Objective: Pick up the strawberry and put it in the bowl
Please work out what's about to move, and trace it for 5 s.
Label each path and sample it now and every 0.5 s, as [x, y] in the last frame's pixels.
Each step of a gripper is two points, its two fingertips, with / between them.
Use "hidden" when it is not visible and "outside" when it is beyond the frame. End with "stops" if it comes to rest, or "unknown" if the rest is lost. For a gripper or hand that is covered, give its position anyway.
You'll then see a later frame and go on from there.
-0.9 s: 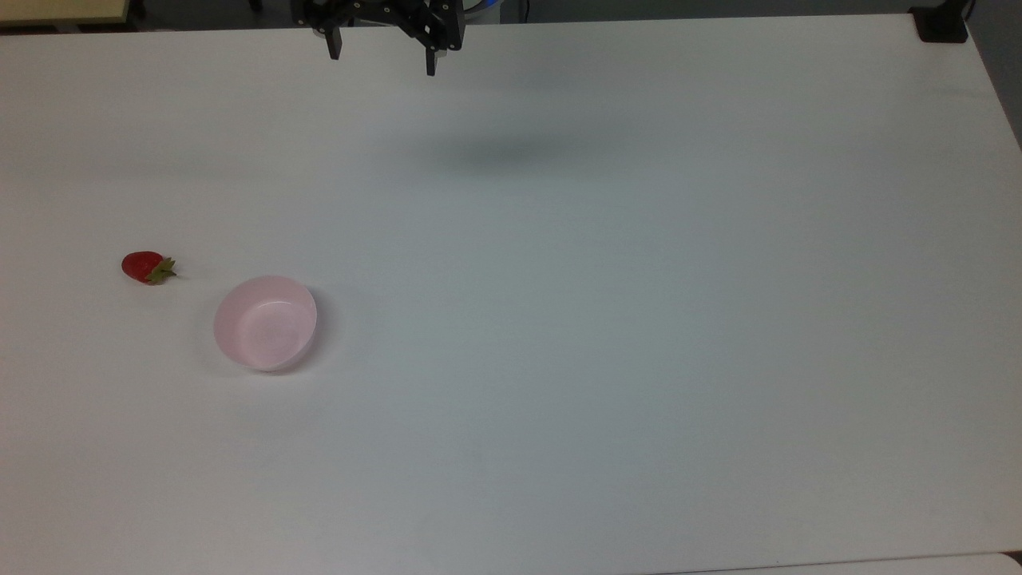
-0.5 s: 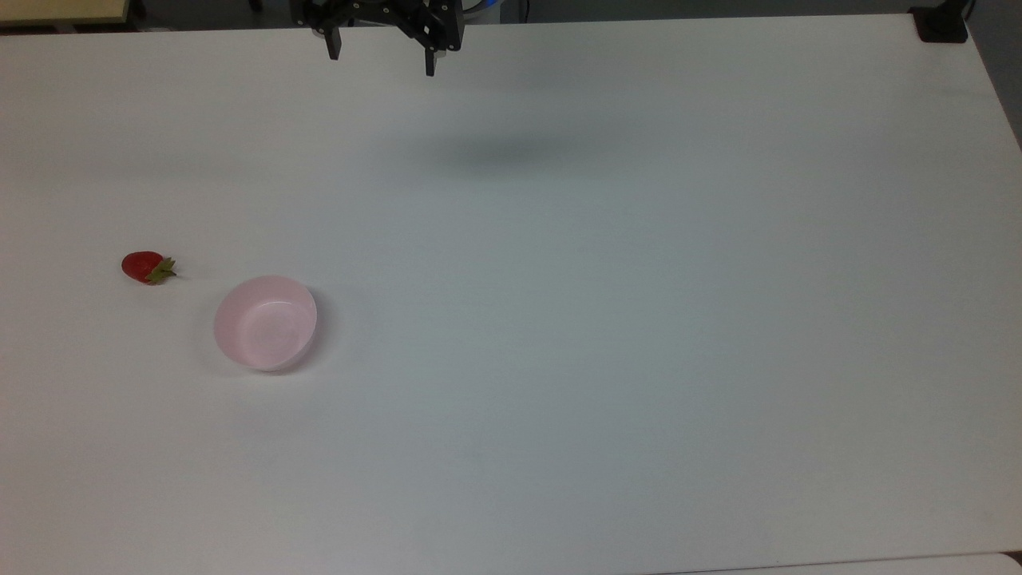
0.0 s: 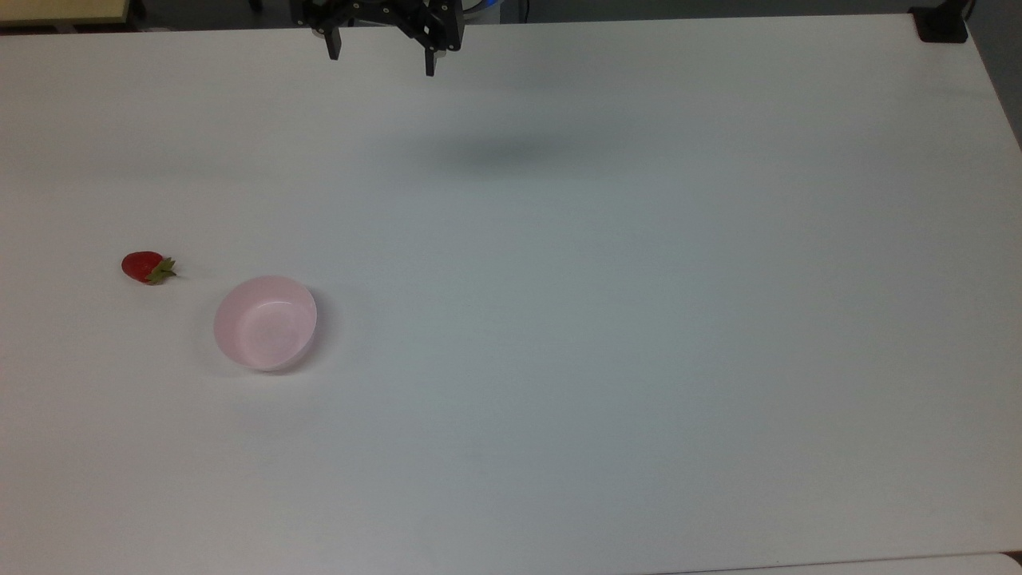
red strawberry: [147, 267] [147, 267] [147, 267] [147, 267] [147, 266] [147, 266] [156, 271] [210, 291] [260, 315] [274, 317] [275, 316]
gripper: [340, 55]/[427, 70] [274, 75]/[361, 89] [168, 156]/[250, 160] [122, 217]/[201, 206] [112, 266]/[182, 237] [134, 278]/[166, 260] [120, 277]/[152, 264] [190, 299]/[227, 296] [225, 308]/[264, 308] [227, 281]/[309, 279] [291, 170]/[377, 174]

